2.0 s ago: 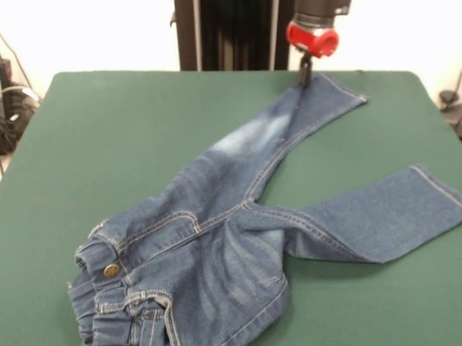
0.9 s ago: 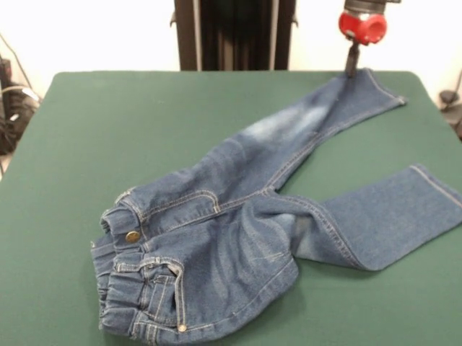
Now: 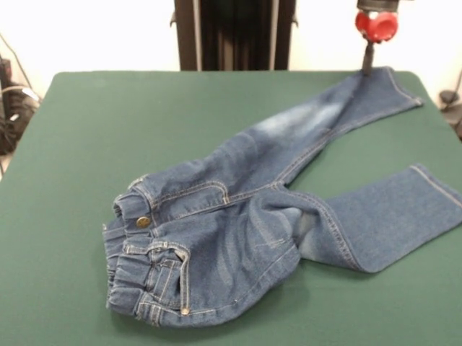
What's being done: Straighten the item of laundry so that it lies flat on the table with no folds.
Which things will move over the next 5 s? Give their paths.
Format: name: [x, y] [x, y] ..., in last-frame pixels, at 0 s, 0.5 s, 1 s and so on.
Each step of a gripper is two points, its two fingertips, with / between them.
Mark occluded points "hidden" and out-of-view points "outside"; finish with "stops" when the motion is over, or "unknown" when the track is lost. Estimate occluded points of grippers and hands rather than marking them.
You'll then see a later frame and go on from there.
gripper: [364, 72]/[364, 72] [348, 63]/[342, 56] [327, 40]/[321, 33] [301, 31]/[294, 23] [301, 38]/[292, 32] [312, 45]/[301, 39] [321, 57]/[307, 50] [345, 85]/[328, 76] [419, 137]/[393, 126] outside/[449, 178] outside/[452, 203]

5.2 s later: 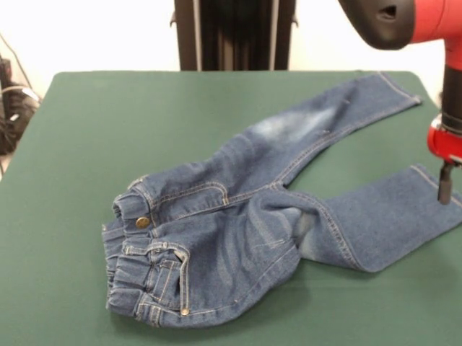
blue denim jeans: [278, 199] [278, 199] [278, 199] [278, 199] [278, 199] [278, 199] [278, 199] [276, 196] [271, 187] [274, 185] [276, 189]
gripper: outside/[448, 207] outside/[440, 211] [455, 231]/[429, 216] [431, 244]/[408, 227] [430, 246]/[408, 228] [416, 236]/[416, 236] [417, 236]/[417, 236] [394, 161]/[394, 161] [355, 65]/[355, 65] [384, 50]/[384, 50] [422, 60]/[422, 60]

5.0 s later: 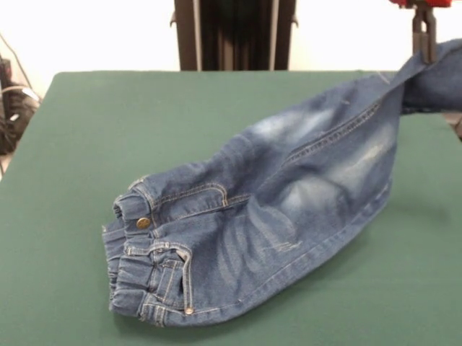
blue denim jeans: [276, 190] [276, 196] [276, 199] [276, 200] [275, 200] [270, 200] stops
gripper: [425, 61]/[425, 61] [445, 91]/[445, 91] [432, 120]/[432, 120] [422, 130]/[422, 130] [403, 140]/[403, 140] [361, 137]/[361, 137] [328, 129]/[312, 121] [326, 125]/[310, 117] [287, 108]/[274, 99] [212, 108]/[205, 96] [168, 182]/[160, 167]

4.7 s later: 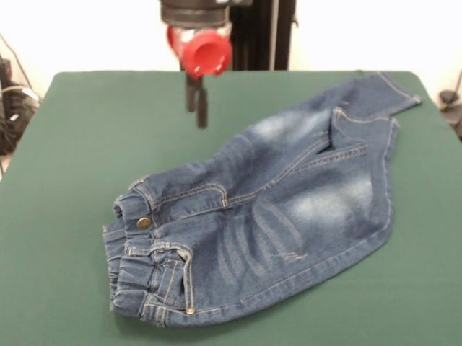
blue denim jeans: [266, 200] [266, 200] [266, 201] [264, 202] [257, 205] [226, 212] [198, 213] stops
gripper: [198, 121]/[191, 108] [166, 202]/[158, 186] [167, 244]/[160, 226] [167, 248]/[160, 231] [156, 250]/[151, 232] [81, 231]/[78, 215] outside outside outside [49, 56]/[41, 47] [104, 30]/[94, 24]

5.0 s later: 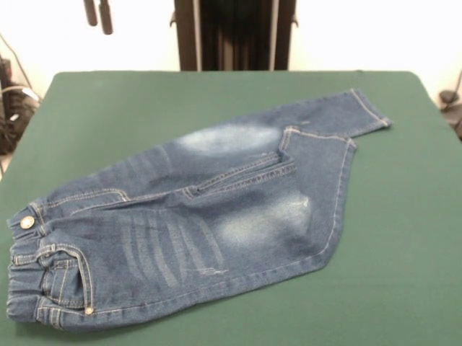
gripper: [106, 30]/[96, 23] [155, 34]/[140, 28] [221, 46]/[198, 40] [293, 90]/[265, 84] [322, 128]/[296, 120] [313, 155]/[290, 146] [289, 163]/[269, 153] [290, 174]/[271, 164] [290, 175]/[272, 164] [295, 173]/[277, 162] [315, 137]/[293, 127]

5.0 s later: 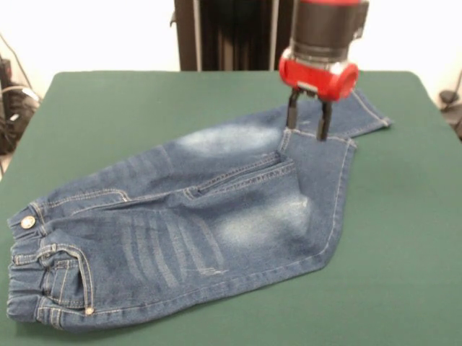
gripper: [314, 144]/[293, 135] [307, 115]/[285, 106] [304, 110]/[284, 101] [304, 131]/[285, 122] [300, 147]/[282, 139] [299, 149]/[282, 139] stops

